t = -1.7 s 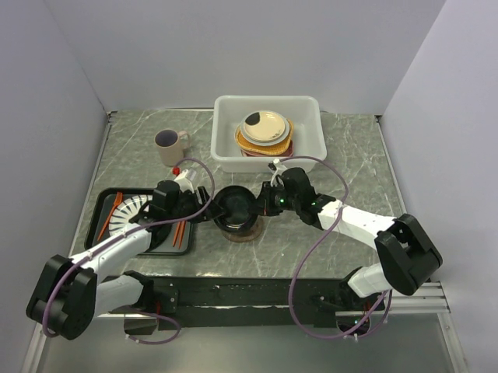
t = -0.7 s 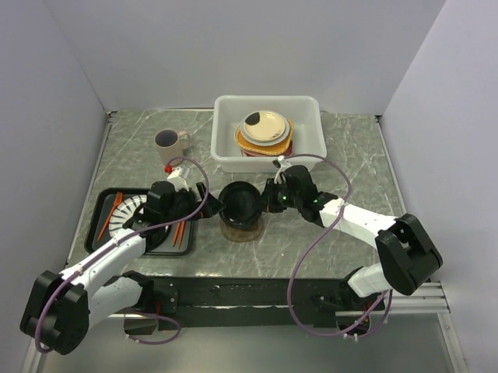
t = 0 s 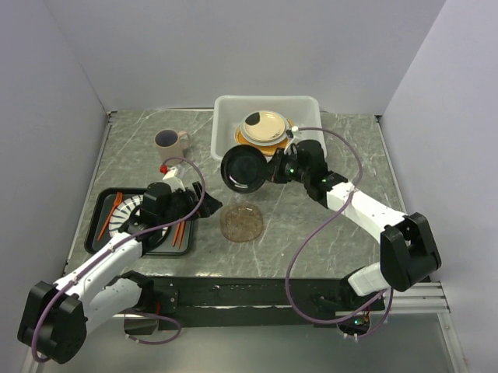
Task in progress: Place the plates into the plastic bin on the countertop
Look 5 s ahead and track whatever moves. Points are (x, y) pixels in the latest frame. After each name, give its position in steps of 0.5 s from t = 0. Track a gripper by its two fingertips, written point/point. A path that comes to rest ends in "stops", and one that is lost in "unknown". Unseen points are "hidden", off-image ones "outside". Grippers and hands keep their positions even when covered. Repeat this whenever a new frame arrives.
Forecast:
black plate: (244, 169) (253, 137) (264, 114) (265, 113) (264, 114) (264, 121) stops
robot's left gripper: (202, 206)/(221, 203) (202, 205)/(220, 202) (201, 205)/(220, 203) (201, 207)/(220, 205) (200, 207)/(219, 204) (200, 207)/(219, 204) (202, 210)/(221, 207) (206, 214)/(224, 210) (215, 220)/(230, 216) (229, 222)/(230, 222) (226, 219)/(227, 219)
robot's right gripper: (259, 172)/(259, 172) (266, 142)/(266, 142) (276, 120)/(277, 120) (277, 120)/(277, 120) (275, 122)/(276, 122) (275, 124)/(276, 125) (275, 121)/(290, 131) (283, 106)/(299, 115) (286, 129)/(302, 137) (291, 144)/(306, 151) (289, 149)/(305, 156)

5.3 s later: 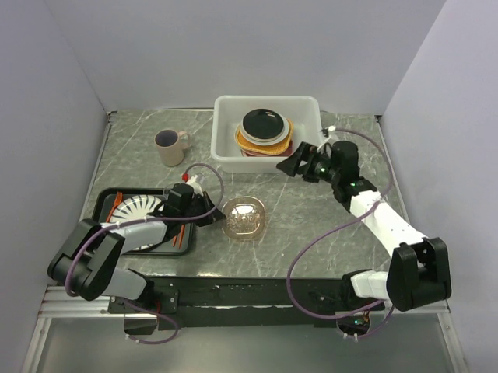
brown-tinted glass plate: (244, 218) (243, 217) (242, 215) (240, 216) (239, 216) (239, 214) (236, 206) (240, 186) (251, 155) (260, 135) (264, 126)
robot's left gripper: (225, 216)/(225, 216) (223, 214)/(224, 214) (223, 213)/(223, 213) (219, 214)/(220, 213) (211, 213)/(227, 209) (208, 211)/(227, 206) (204, 208)/(223, 204) (202, 204)/(220, 200) (202, 205)/(221, 201) stops
robot's right gripper: (277, 165)/(294, 170) (251, 202)/(268, 203) (249, 212)/(258, 213) (250, 214)/(250, 214) (250, 213)/(251, 214) (250, 212)/(251, 212) (248, 205)/(249, 205) (253, 183)/(254, 183) (262, 154)/(263, 154) (273, 133)/(274, 134) (276, 128)/(277, 128)

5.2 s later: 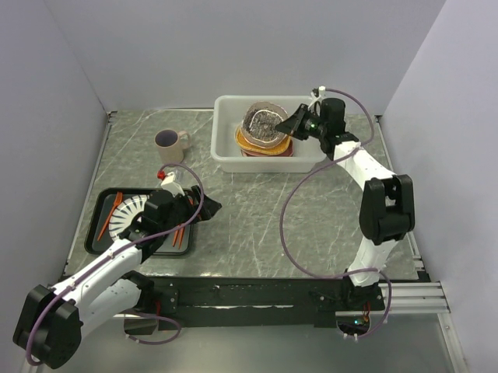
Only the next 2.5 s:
brown-tinted glass plate: (265, 124) (265, 114) (265, 120) (264, 122) stops
robot's right gripper: (277, 127)/(278, 128) (276, 117)/(277, 117) (275, 123)/(276, 123) (274, 120)/(285, 128) (283, 118)/(299, 127) (294, 145)/(313, 154)

